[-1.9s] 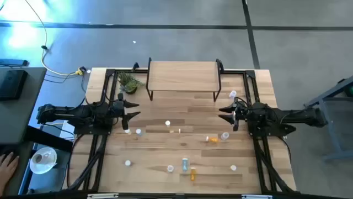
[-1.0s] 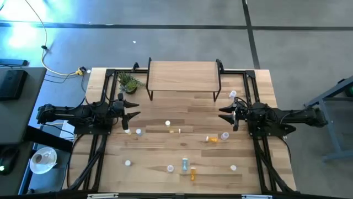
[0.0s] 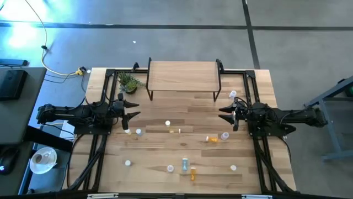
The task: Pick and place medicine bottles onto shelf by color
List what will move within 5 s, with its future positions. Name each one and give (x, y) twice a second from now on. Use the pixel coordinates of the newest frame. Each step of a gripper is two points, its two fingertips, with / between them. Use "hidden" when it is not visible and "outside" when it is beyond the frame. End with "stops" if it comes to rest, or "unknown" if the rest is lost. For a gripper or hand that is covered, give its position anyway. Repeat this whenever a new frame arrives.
robot's left gripper: (140, 106)/(141, 112) (140, 106)/(141, 112) (140, 106)/(141, 112) (140, 105)/(141, 112) (140, 107)/(141, 114) (140, 105)/(141, 112) (135, 102)/(134, 109) (141, 102)/(140, 110) (143, 115)/(141, 123) (140, 123)/(138, 130) (139, 125)/(139, 132)

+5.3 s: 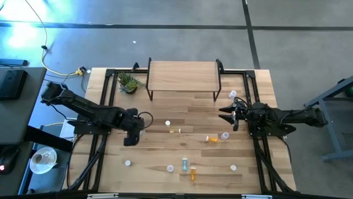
blue bottle with white cap: (141, 132) hidden hidden hidden hidden (152, 113) hidden hidden hidden hidden hidden
robot's left gripper: (139, 127)/(139, 133) (139, 127)/(139, 133) (139, 128)/(139, 132) (139, 128)/(139, 132) (147, 120)/(146, 124) (152, 89)/(153, 93) (155, 57)/(156, 61) (155, 61)/(156, 64) (156, 63)/(157, 66) stops

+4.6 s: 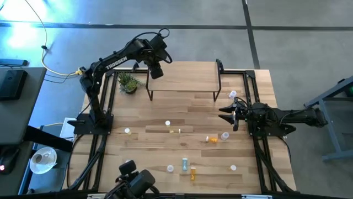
robot's left gripper: (155, 63)/(157, 67) (155, 62)/(157, 68) (156, 57)/(158, 63) (163, 65)/(164, 70) (165, 83)/(165, 89) (168, 97)/(167, 103) (170, 105)/(169, 110) (172, 103)/(172, 108) stops
robot's right gripper: (218, 115)/(219, 110) (218, 115)/(219, 110) (218, 115)/(219, 110) (218, 115)/(219, 110) (218, 115)/(219, 110) (218, 115)/(219, 110) (218, 112)/(219, 107) (223, 113)/(224, 105) (223, 116)/(225, 109) (223, 126)/(227, 121) (223, 134)/(228, 129)

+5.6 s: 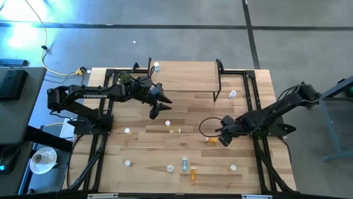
white medicine bottle: hidden hidden hidden (212, 121) (208, 89) (220, 61) hidden hidden (209, 69) stops
robot's right gripper: (223, 137)/(229, 132) (222, 137)/(227, 133) (221, 137)/(224, 134) (211, 120)/(214, 117) (208, 87)/(211, 84) (220, 60)/(224, 58) (218, 58)/(223, 56) (210, 66)/(214, 63) (208, 69)/(211, 67) (207, 69)/(211, 66) (205, 65)/(210, 61)

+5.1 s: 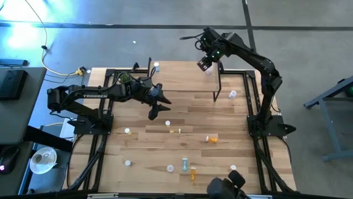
small white-capped vial: (168, 124) (168, 124) (168, 124) (168, 124) (168, 124) (168, 124) (168, 124) (168, 124) (168, 124) (169, 122) (172, 115)
robot's left gripper: (171, 104)/(171, 109) (167, 107)/(166, 113) (164, 109)/(164, 115) (160, 119)/(160, 124) (160, 123)/(160, 129) (162, 121)/(162, 127) (164, 120)/(165, 126) (168, 121)/(169, 127) (169, 120)/(170, 126) (169, 121)/(170, 124) (174, 113)/(175, 116)
robot's right gripper: (205, 63)/(210, 59) (208, 68)/(212, 64) (208, 76)/(211, 70) (207, 81)/(210, 75) (207, 87)/(209, 81) (212, 99)/(216, 93) (214, 103)/(218, 98) stops

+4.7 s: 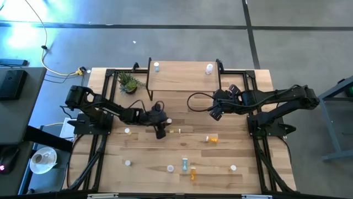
small white-capped vial: (169, 122) (174, 110) (172, 89) (169, 67) (170, 66) (171, 66) (173, 68) (173, 69) (173, 69) (173, 69) hidden
robot's left gripper: (171, 120)/(171, 123) (176, 107)/(177, 111) (178, 83)/(179, 87) (170, 66)/(172, 68) (168, 61)/(171, 64) (171, 66)/(173, 68) (172, 67)/(175, 69) (172, 68)/(174, 70) (171, 67)/(174, 70) (171, 66)/(175, 70) (172, 63)/(177, 68)

